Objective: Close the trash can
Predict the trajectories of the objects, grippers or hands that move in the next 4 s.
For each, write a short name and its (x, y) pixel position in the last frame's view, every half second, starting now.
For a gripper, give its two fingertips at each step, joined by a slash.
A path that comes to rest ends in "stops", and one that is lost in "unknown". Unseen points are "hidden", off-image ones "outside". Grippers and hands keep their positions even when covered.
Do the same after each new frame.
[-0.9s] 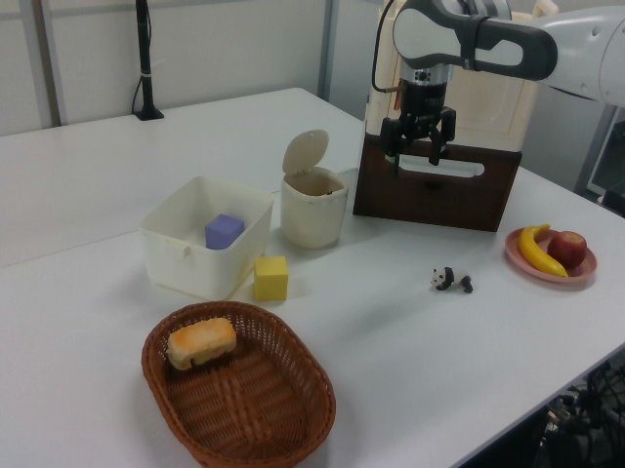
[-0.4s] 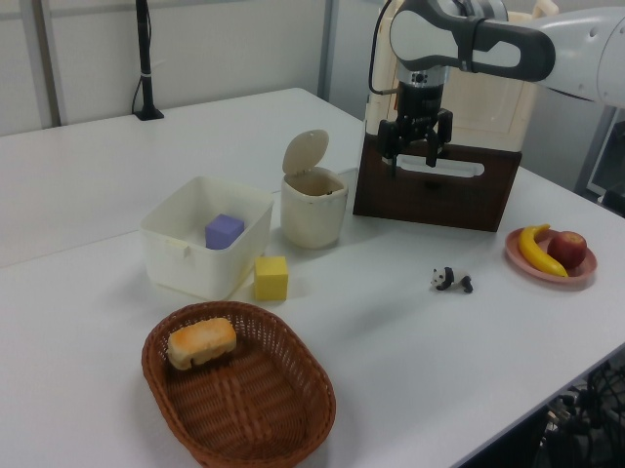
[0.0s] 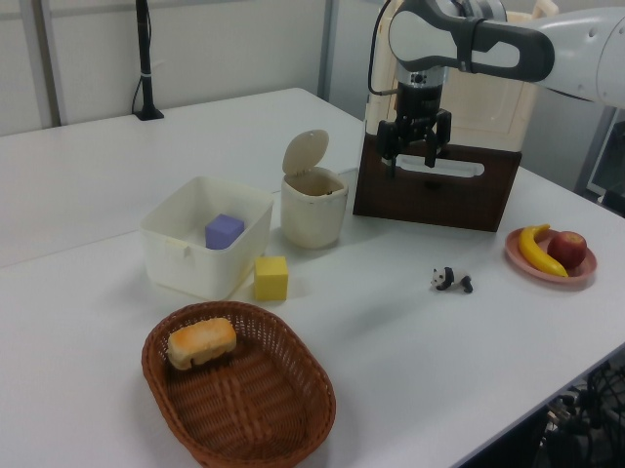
cream trash can lid: (306, 152) (306, 152) (306, 152) (306, 152) (306, 152) (311, 161) (314, 174) (315, 183) (316, 181)
gripper: (428, 167)/(392, 176) (398, 171)/(391, 173) (349, 131)/(349, 131) (316, 111)/(315, 111) (304, 120)/(303, 120) (316, 149)/(315, 149) (321, 173)/(320, 173) (320, 185)/(319, 185) (348, 188)/(346, 188)

